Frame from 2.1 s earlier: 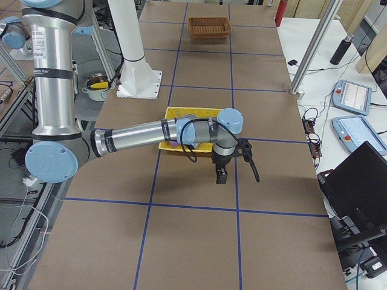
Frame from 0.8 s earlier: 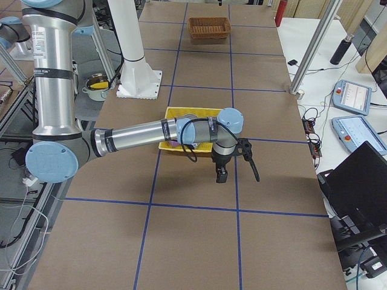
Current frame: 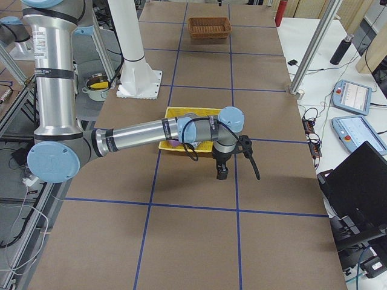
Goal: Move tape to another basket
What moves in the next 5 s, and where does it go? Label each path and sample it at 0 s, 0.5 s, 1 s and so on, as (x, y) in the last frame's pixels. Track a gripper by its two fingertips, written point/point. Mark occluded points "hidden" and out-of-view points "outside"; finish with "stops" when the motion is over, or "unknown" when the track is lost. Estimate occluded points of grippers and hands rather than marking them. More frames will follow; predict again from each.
yellow tape roll: hidden hidden hidden hidden hidden hidden (205, 124) (206, 122) (207, 120) (207, 100) (204, 83)
robot's right gripper: (215, 159)/(219, 177) (213, 150)/(219, 167) (207, 136)/(214, 152) (208, 120)/(217, 134) (207, 117)/(216, 129) (204, 122)/(213, 134) (203, 124)/(211, 135) (205, 130)/(207, 132) (211, 124)/(213, 127) (211, 109)/(212, 112) (204, 87)/(205, 91)

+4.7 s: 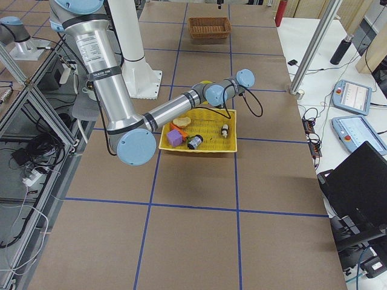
yellow tape roll: (207, 90) (202, 77) (200, 71) (200, 70) (197, 63) (195, 56) (194, 48) (193, 41) (192, 38) stops
robot's left gripper: (221, 6)/(218, 11) (222, 6)/(219, 11) (222, 6)/(219, 11) (223, 6)/(220, 11) (223, 7)/(219, 11) (223, 8)/(220, 11) (221, 16)/(220, 16) (218, 18)/(216, 15) (212, 26)/(211, 20) (205, 32)/(207, 22) (198, 28)/(202, 15)
robot's right gripper: (207, 98)/(209, 102) (203, 81)/(204, 85) (204, 81)/(206, 84) (203, 77)/(205, 80) (199, 70)/(200, 73) (193, 60)/(194, 63) (193, 50)/(193, 54) (193, 47)/(192, 50) (190, 46)/(190, 49) stops

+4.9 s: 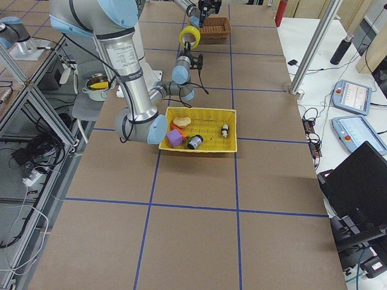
yellow tape roll: (189, 37) (190, 35) (191, 33) (192, 32) (193, 31) (193, 31) (194, 30) (205, 27) (216, 24) (220, 21) (221, 18)
robot's left gripper: (200, 28)/(203, 16) (195, 29)/(199, 16) (195, 28)/(198, 15) (195, 28)/(197, 16) (194, 27)/(196, 17) (194, 26)/(195, 21) (194, 26)/(194, 23) (197, 24)/(197, 21) (212, 20)/(213, 17) (226, 16)/(226, 14) (227, 17)/(227, 17)
robot's right gripper: (189, 44)/(189, 48) (189, 41)/(189, 44) (191, 39)/(191, 43) (192, 38)/(191, 41) (192, 38)/(192, 41) (192, 37)/(192, 40) (194, 33)/(192, 45) (200, 40)/(199, 54) (211, 56)/(215, 72) (221, 87)/(225, 102) (227, 119)/(231, 136)

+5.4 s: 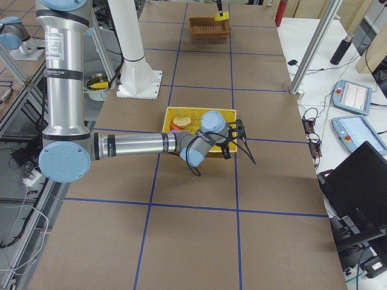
yellow tape roll: (221, 16) (216, 18) (212, 21) (212, 23) (213, 25) stops
robot's left gripper: (218, 18)/(218, 19) (212, 22)/(212, 23) (211, 24)/(212, 26) (213, 27)/(213, 28) (213, 30)/(213, 31) (213, 29)/(213, 32) (215, 23)/(215, 27) (220, 8)/(218, 13) (219, 0)/(218, 5) stops
robot's right gripper: (220, 144)/(225, 161) (216, 153)/(221, 171) (216, 151)/(221, 168) (216, 152)/(221, 169) (216, 152)/(221, 169) (216, 152)/(220, 169) (222, 147)/(226, 164) (224, 151)/(229, 169) (220, 158)/(225, 177) (217, 163)/(221, 183) (217, 164)/(221, 183)

